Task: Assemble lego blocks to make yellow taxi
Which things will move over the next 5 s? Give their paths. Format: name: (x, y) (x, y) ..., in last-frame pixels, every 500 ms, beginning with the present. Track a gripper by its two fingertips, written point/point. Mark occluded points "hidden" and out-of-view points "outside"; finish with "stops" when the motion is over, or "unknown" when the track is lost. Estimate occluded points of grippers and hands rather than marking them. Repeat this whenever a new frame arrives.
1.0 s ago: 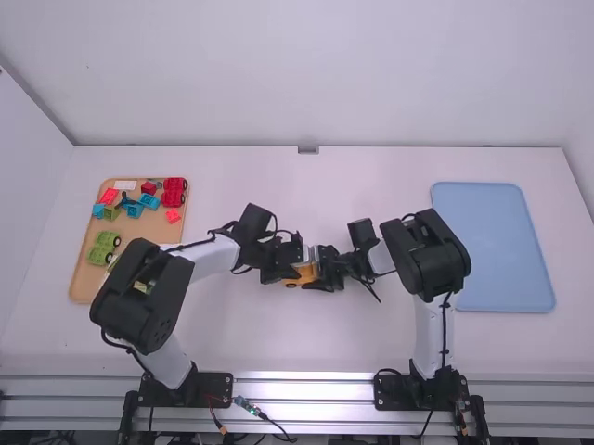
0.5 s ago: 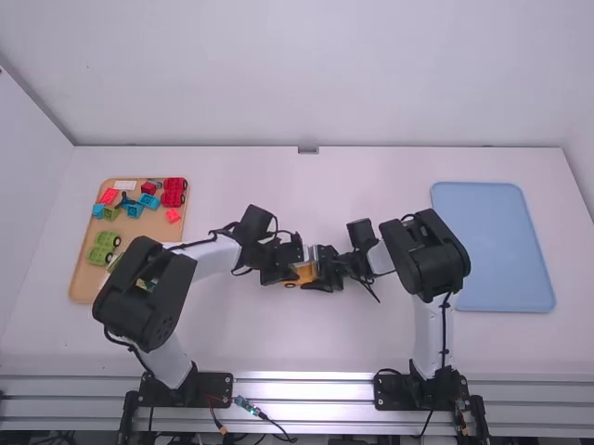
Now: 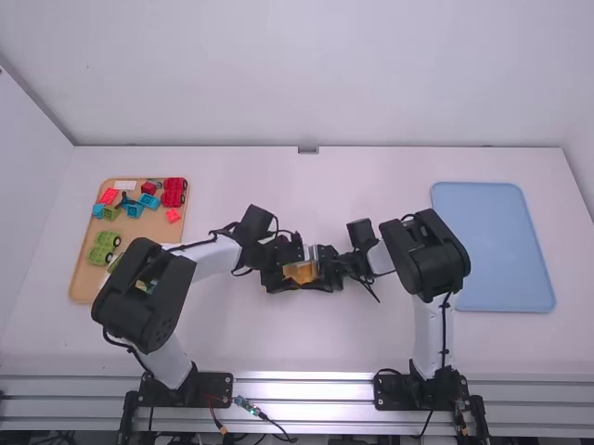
yellow lego taxi: (300, 275) (300, 275) (300, 276) (293, 274) (321, 251) (411, 215) (454, 221) (475, 236) (474, 245) stops
robot's left gripper: (296, 258)/(299, 287) (289, 245)/(294, 280) (257, 229)/(266, 267) (256, 231)/(266, 269) (244, 224)/(258, 260) (239, 215)/(259, 248) (238, 208)/(261, 239) (237, 208)/(261, 239) (236, 205)/(262, 233) (219, 221)/(252, 233) (195, 202)/(230, 205)
robot's right gripper: (302, 285)/(300, 265) (302, 288)/(300, 263) (297, 289)/(296, 256) (288, 283)/(287, 265) (307, 270)/(311, 252) (404, 213)/(422, 202) (462, 222)/(482, 218) (462, 232)/(489, 231) (452, 238)/(487, 242) (446, 213)/(488, 213) (433, 194)/(474, 194)

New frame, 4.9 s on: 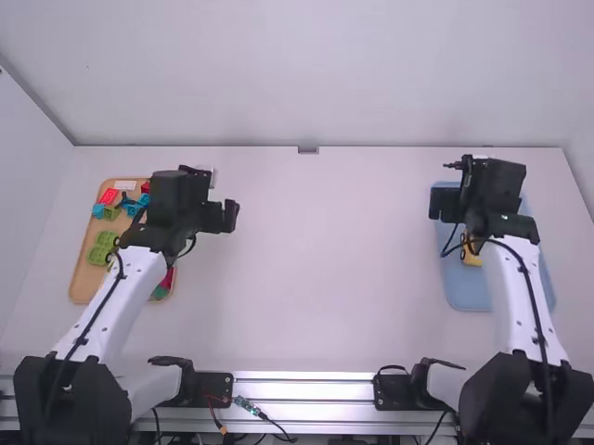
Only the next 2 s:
robot's left gripper: (202, 202)/(238, 207) (184, 204)/(214, 206) (189, 238)/(204, 239) (200, 268)/(202, 268) (196, 260)/(196, 260)
robot's right gripper: (434, 196)/(476, 196) (413, 193)/(445, 193) (424, 212)/(441, 212) (424, 248)/(426, 248) (421, 262)/(421, 262)

